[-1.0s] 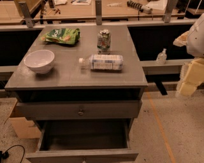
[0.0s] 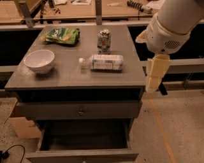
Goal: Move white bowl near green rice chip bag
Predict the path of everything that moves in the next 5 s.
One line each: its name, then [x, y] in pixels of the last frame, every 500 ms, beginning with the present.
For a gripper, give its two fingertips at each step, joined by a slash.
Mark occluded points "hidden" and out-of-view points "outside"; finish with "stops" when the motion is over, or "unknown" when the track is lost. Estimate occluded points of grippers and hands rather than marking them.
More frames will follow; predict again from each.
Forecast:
white bowl: [40, 61] [40, 61] [40, 61] [40, 61] [40, 61] [40, 61] [40, 61] [40, 61] [40, 61] [40, 57] [40, 52]
robot gripper with yellow fingers: [150, 91]/[148, 81] [132, 90]/[131, 81] [124, 88]/[122, 79] [108, 83]/[106, 74] [85, 74]/[84, 66] [71, 73]/[69, 66] [58, 74]/[55, 66] [53, 77]/[50, 67] [49, 75]/[44, 65] [49, 66]/[45, 59] [49, 58]/[46, 53]

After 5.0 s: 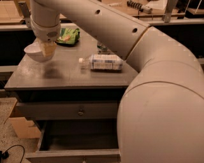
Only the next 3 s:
white bowl: [40, 52] [45, 41] [50, 38] [53, 41] [55, 45] [57, 47] [57, 47]
robot gripper with yellow fingers: [49, 58]/[46, 53] [54, 48]/[51, 43] [59, 44]/[56, 39] [62, 47]/[59, 43] [64, 51]/[62, 46] [70, 56]/[66, 47] [78, 60]/[75, 46]

